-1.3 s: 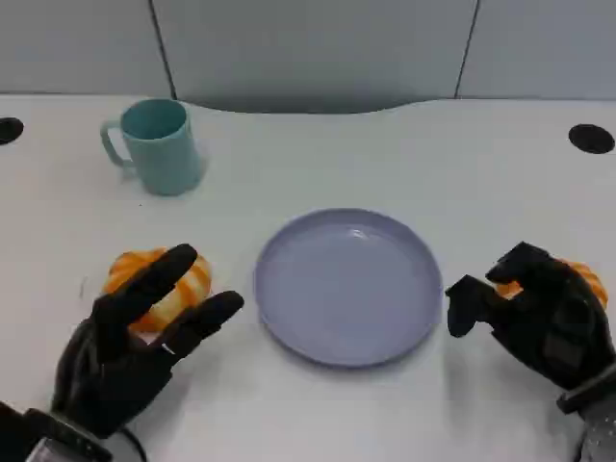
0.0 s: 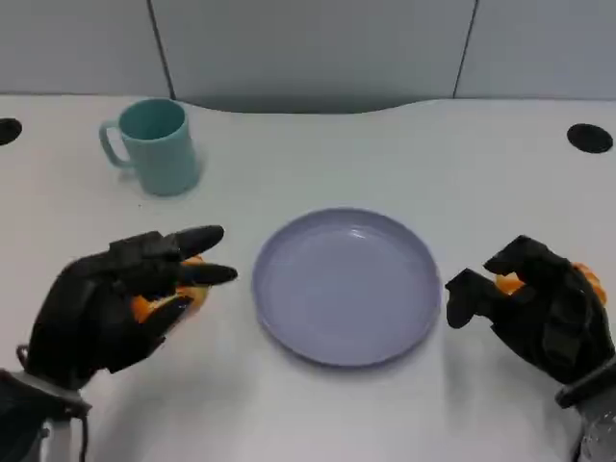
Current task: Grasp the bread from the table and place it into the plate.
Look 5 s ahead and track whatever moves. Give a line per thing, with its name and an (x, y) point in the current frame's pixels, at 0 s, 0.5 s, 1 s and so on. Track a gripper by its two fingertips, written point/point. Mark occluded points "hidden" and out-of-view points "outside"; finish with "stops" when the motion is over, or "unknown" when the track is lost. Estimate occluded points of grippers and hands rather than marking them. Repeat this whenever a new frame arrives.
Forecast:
orange striped ring bread: (157, 290) (157, 290) (157, 290) (161, 283) (185, 230) (256, 146) (348, 216) (331, 203) (317, 189) (328, 204) (340, 219)
left gripper: (189, 300)/(220, 232) (183, 289)/(195, 198) (163, 299)/(160, 228) (174, 293)/(163, 245) (197, 254)/(192, 205) (250, 200)/(265, 125) (332, 267)/(362, 197) (311, 273)/(337, 183) (296, 256)/(321, 171) (293, 250)/(320, 168) (261, 253)/(292, 165)
right gripper: (454, 324)/(486, 266) (448, 318)/(478, 259) (444, 321)/(474, 263) (439, 324)/(471, 267) (434, 325)/(467, 268) (428, 322)/(459, 262) (423, 320)/(451, 264) (418, 321)/(448, 266) (418, 318)/(447, 262) (413, 317)/(442, 259) (408, 316)/(436, 257)

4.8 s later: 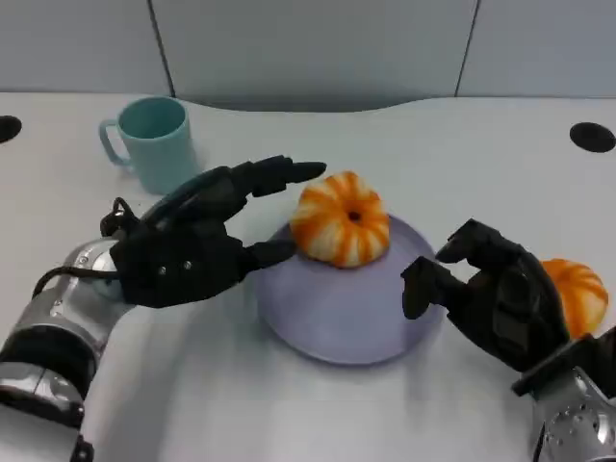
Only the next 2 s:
left gripper: (294, 248)/(323, 167) (213, 259)/(244, 161) (231, 282)/(235, 196) (250, 305)/(225, 231) (265, 323)/(217, 259)
right gripper: (410, 316)/(438, 257) (404, 316)/(432, 257) (423, 319)/(452, 261) (442, 323)/(473, 265) (457, 326)/(489, 268)

